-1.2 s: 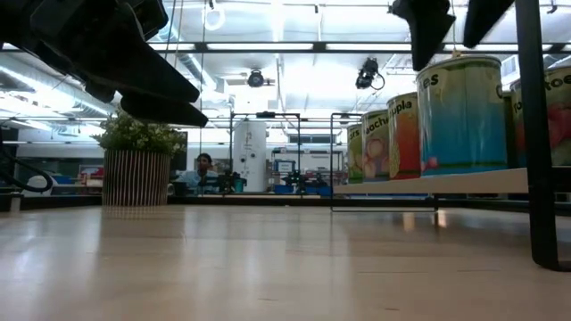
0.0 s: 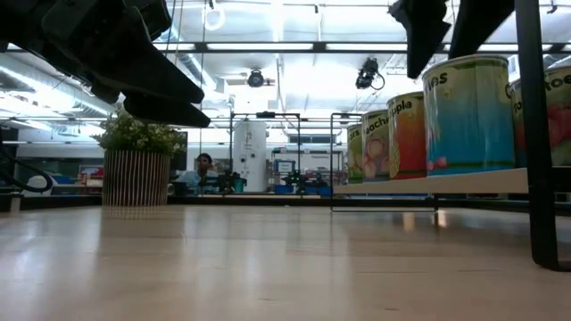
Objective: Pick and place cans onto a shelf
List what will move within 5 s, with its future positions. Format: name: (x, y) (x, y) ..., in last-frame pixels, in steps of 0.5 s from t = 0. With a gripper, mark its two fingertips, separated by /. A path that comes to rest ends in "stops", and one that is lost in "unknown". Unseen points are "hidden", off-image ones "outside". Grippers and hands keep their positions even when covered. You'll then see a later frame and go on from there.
robot's left gripper: (210, 122)/(204, 98) (211, 122)/(204, 97) (213, 62)/(197, 23) (194, 49)/(180, 3) (178, 42)/(167, 5) (166, 41)/(166, 28) (150, 47)/(151, 47) (143, 44)/(143, 43) stops
robot's right gripper: (448, 67)/(411, 76) (440, 87)/(411, 85) (426, 24)/(405, 37) outside/(409, 7) outside/(432, 23) outside/(446, 23) (460, 21)/(440, 42) (442, 50)/(432, 64) (446, 97)/(469, 99) stops

